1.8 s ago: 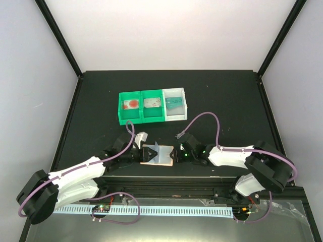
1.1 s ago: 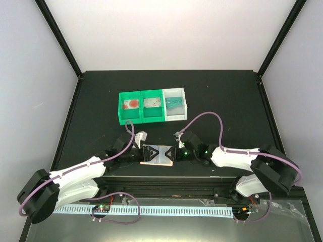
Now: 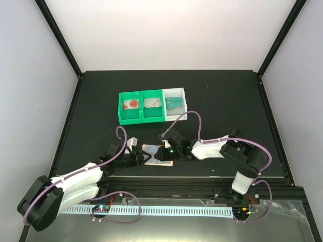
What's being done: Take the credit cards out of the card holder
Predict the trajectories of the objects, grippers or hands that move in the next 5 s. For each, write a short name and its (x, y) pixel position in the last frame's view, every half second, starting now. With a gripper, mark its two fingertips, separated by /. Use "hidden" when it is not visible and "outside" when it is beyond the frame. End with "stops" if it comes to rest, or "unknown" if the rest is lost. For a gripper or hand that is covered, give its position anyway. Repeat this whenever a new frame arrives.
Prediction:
robot's left gripper: (143, 159)/(151, 156) (143, 156)/(151, 154) (143, 157)/(151, 154) (143, 157)/(151, 155) (144, 157)/(152, 155) (146, 156)/(153, 153) (148, 154)/(155, 151) (151, 156)/(158, 154) (159, 155)/(165, 154) (155, 154)/(162, 152) (145, 151)/(149, 150)
robot's right gripper: (155, 157)/(157, 157) (156, 157)/(156, 157) (156, 157)/(156, 157) (156, 157)/(156, 157) (156, 157)/(156, 157) (156, 157)/(156, 157) (156, 157)/(157, 157) (159, 153)/(162, 153) (166, 150)/(171, 150) (167, 149)/(171, 149) (159, 152)/(163, 152)

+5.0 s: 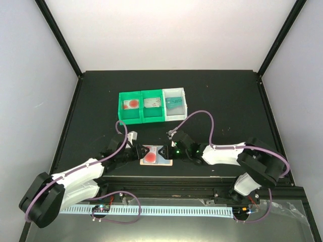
white card with red circles: (150, 155) (150, 155) (150, 155) (151, 155) (151, 155) (152, 154) (155, 153) (157, 153) (156, 154) stops
robot's left gripper: (145, 151)/(149, 150) (144, 154)/(145, 154) stops
robot's right gripper: (159, 152)/(163, 152) (152, 154)/(156, 153) (153, 154)/(157, 154) (154, 154)/(158, 154) (153, 154)/(156, 154) (156, 155)/(156, 155) (161, 153)/(161, 153) (162, 152)/(162, 152) (161, 152)/(163, 153) (160, 154)/(162, 154) (160, 154)/(160, 154)

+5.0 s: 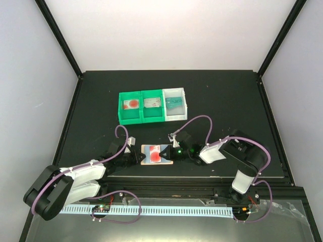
white card with red circles: (155, 154) (164, 149) (167, 146) (164, 157) (162, 165) (162, 165) (157, 154) (149, 137) (141, 123) (134, 109) (131, 104)
robot's left gripper: (144, 156)/(145, 156) (143, 157)/(147, 156) (143, 148)/(150, 147) (149, 149)/(153, 152) (152, 154)/(153, 156) (153, 158)/(153, 158) (151, 153)/(151, 154) (134, 131)/(134, 131) (122, 104)/(122, 104) (125, 99)/(125, 99) (128, 99)/(129, 99)
robot's right gripper: (160, 154)/(160, 154) (168, 149)/(168, 149) (171, 147)/(171, 147) (168, 160)/(168, 160) (168, 164)/(168, 164) (167, 164)/(167, 164) (168, 158)/(170, 153) (173, 154)/(180, 147) (177, 147)/(188, 141) (178, 143)/(190, 137) (176, 144)/(189, 138)

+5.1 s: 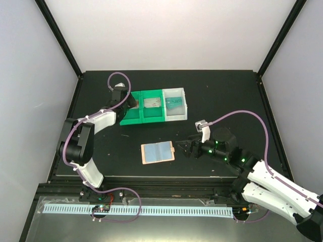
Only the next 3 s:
robot's left gripper: (129, 99)/(129, 99) (130, 99)/(130, 99) (128, 101)/(132, 99) (123, 101)/(133, 96) (117, 102)/(133, 95) (120, 120)/(135, 121) (121, 132)/(134, 135)
robot's right gripper: (176, 144)/(188, 138) (176, 143)/(188, 137) (176, 142)/(189, 137) (177, 143)/(190, 138) (179, 144)/(192, 139) (182, 140)/(197, 137) (187, 128)/(203, 126)

